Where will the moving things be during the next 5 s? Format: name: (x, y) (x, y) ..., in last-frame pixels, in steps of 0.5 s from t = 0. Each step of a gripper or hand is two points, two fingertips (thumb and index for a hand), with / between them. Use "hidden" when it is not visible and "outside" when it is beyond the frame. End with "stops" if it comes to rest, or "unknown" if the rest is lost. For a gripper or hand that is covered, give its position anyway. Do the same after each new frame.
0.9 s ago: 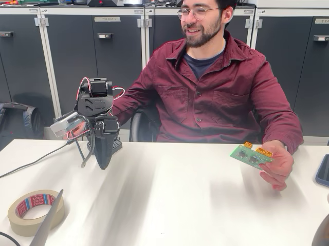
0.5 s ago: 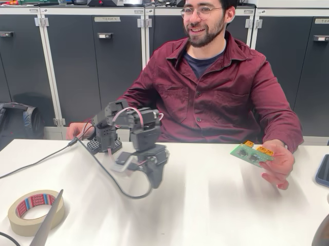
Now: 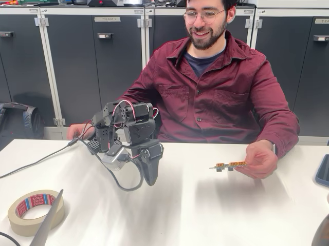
green circuit board with orange connectors: (229, 166) (231, 162) (233, 158) (234, 158) (236, 161) (238, 163) (239, 162) (241, 162) (249, 166) (254, 170) (249, 165)
black robot gripper: (151, 184)/(152, 186) (153, 191)/(154, 192) (155, 198)/(156, 199) (177, 180)/(178, 180) (198, 158)/(200, 157) (200, 156)/(203, 154) (216, 161)/(218, 159) (229, 165)/(230, 162) (224, 171)/(234, 163) (227, 160)/(235, 153) (226, 160)/(231, 154)
hand on the left: (76, 137)/(68, 139) (81, 138)/(75, 139) (86, 139)/(81, 140) (89, 139)/(85, 140) (91, 138)/(86, 140) stops
hand on the right: (247, 161)/(244, 167) (249, 159)/(244, 164) (252, 156)/(243, 162) (253, 156)/(244, 162) (254, 157)/(247, 163) (254, 157)/(251, 165) (256, 158)/(251, 165) (257, 159)/(251, 166) (264, 163)/(262, 173) (267, 166)/(269, 174) (261, 161)/(263, 170)

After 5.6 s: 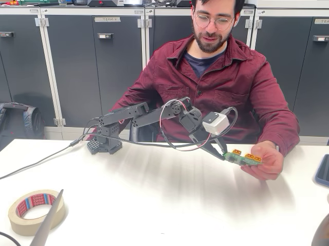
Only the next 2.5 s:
hand on the right: (254, 156)/(256, 166) (253, 158)/(251, 171) (253, 157)/(252, 170) (253, 161)/(247, 175) (253, 160)/(251, 174) (253, 158)/(252, 171)

